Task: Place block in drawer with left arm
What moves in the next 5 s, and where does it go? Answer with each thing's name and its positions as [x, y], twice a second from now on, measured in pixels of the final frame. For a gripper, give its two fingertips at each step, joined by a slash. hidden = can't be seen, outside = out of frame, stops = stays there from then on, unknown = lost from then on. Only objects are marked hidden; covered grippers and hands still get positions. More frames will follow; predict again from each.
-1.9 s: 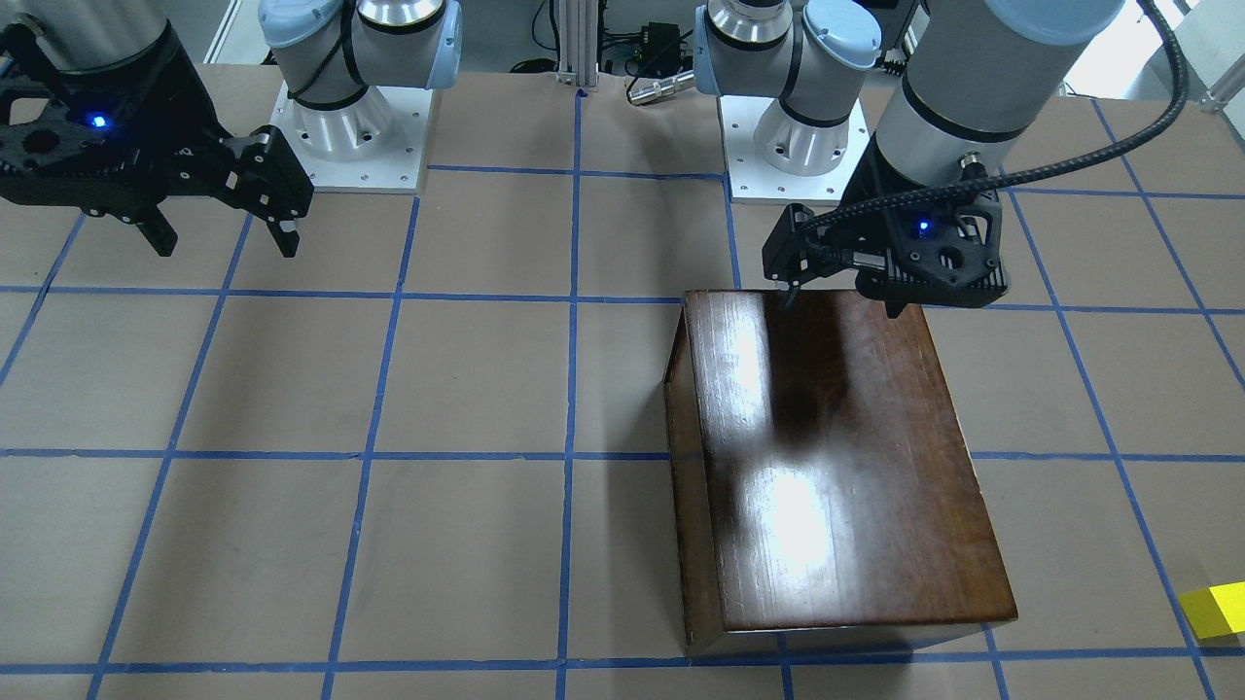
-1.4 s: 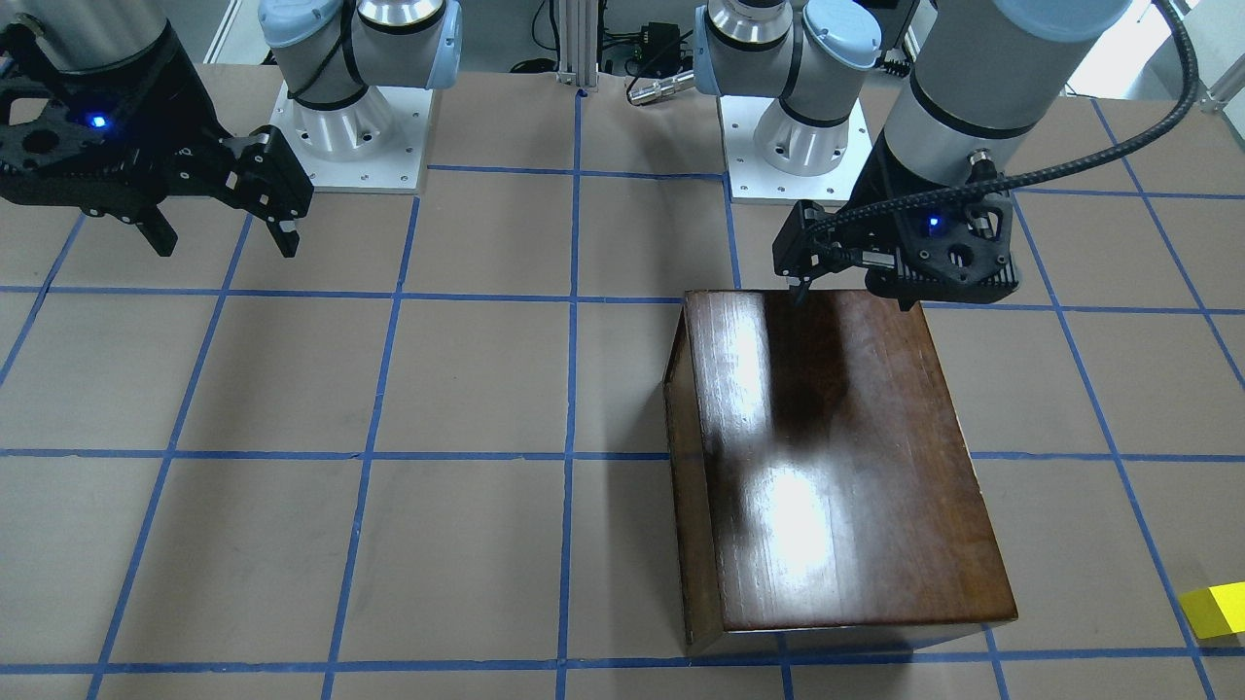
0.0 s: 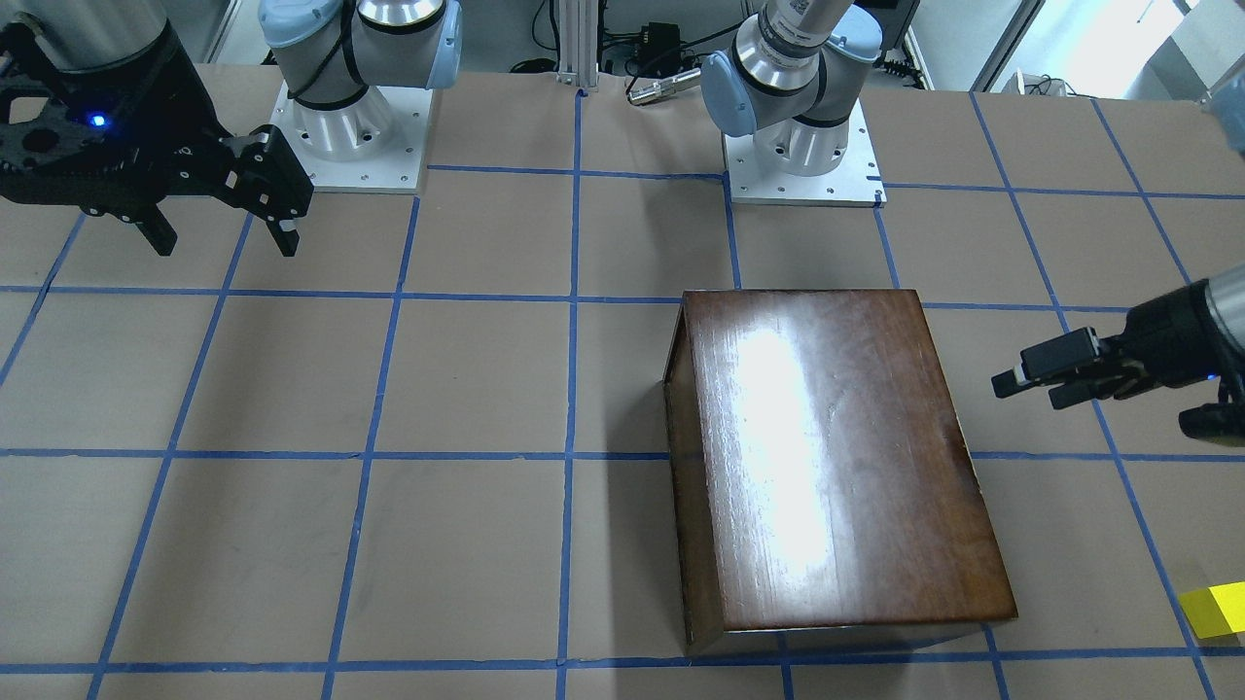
wooden drawer: hidden hidden hidden hidden hidden hidden hidden [982, 457] [991, 457] [1003, 457] [1010, 457]
robot's left gripper: [1045, 399]/[992, 389] [1006, 434]/[959, 419] [995, 448]/[949, 432] [992, 457]/[945, 442] [983, 456]/[938, 443] [988, 461]/[941, 448] [1009, 461]/[957, 448] [1020, 458]/[968, 446] [1039, 454]/[989, 442] [1057, 449]/[1008, 439] [1069, 444]/[1022, 435]

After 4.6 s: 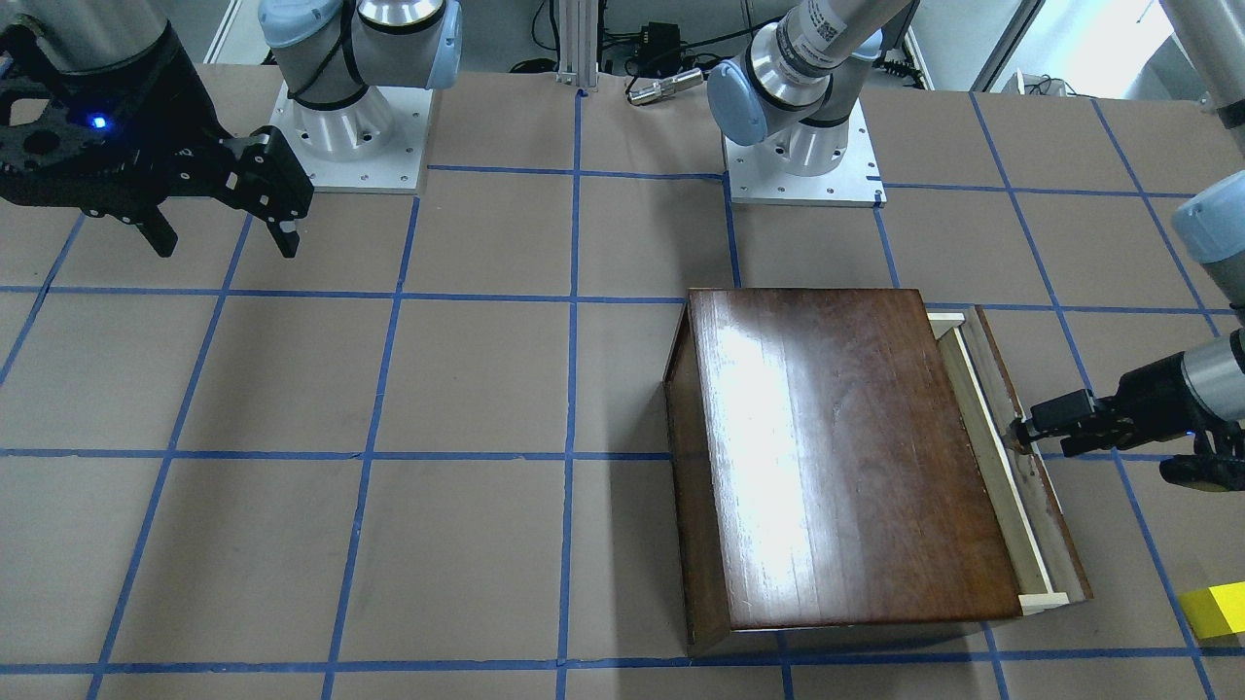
robot's left gripper: [1059, 449]/[1010, 438] [1070, 444]/[1023, 435] [1074, 440]/[1029, 432] [1087, 435]/[1043, 427] [1094, 434]/[1050, 427] [1129, 425]/[1083, 417] [1209, 414]/[1151, 405] outside/[1193, 429] outside/[1228, 468] outside/[1242, 504] outside/[1229, 554]

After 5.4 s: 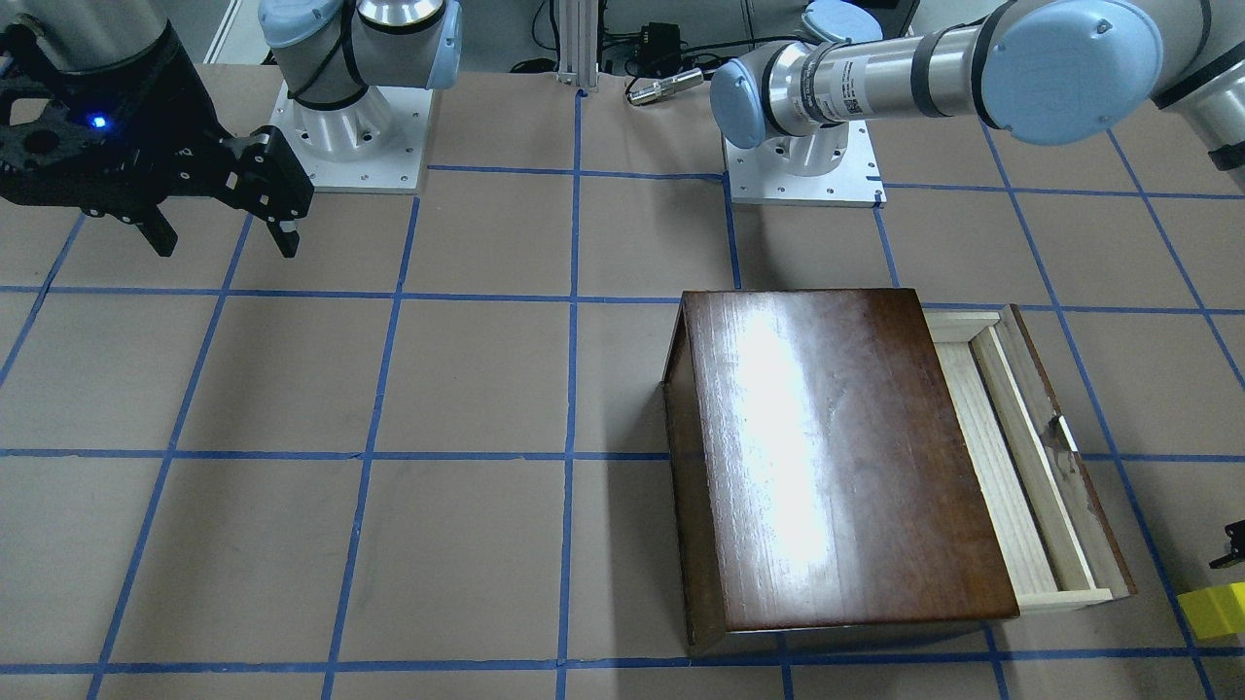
yellow block: [1218, 611] [1218, 611] [1218, 611] [1219, 613] [1224, 604] [1233, 579] [1242, 554] [1173, 504] [1097, 452] [1047, 424] [1031, 428]
robot's left gripper: outside/[1218, 569] outside/[1212, 577] [1241, 651]/[1201, 579] [1230, 640]/[1204, 592] [1231, 638]/[1207, 594] outside/[1231, 591] outside [1218, 520]/[1198, 467] [1097, 464]/[1084, 413] [1037, 450]/[1024, 402] [1026, 454]/[1014, 408]

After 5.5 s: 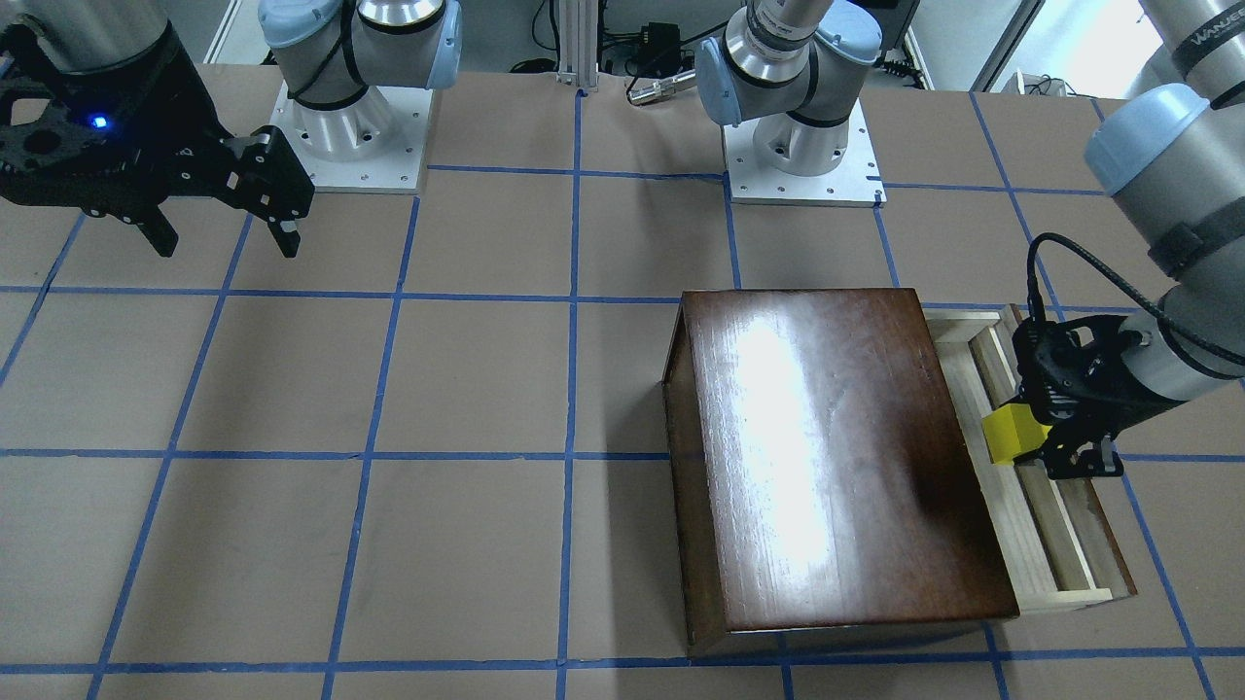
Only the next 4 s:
robot's left gripper: [1018, 459]/[1005, 413] [1014, 465]/[1001, 419] [1000, 466]/[984, 409] [1027, 468]/[1002, 391] [1051, 421]/[1008, 340] [935, 363]/[874, 289] [869, 318]/[788, 264] [889, 293]/[792, 266] [902, 282]/[801, 268]

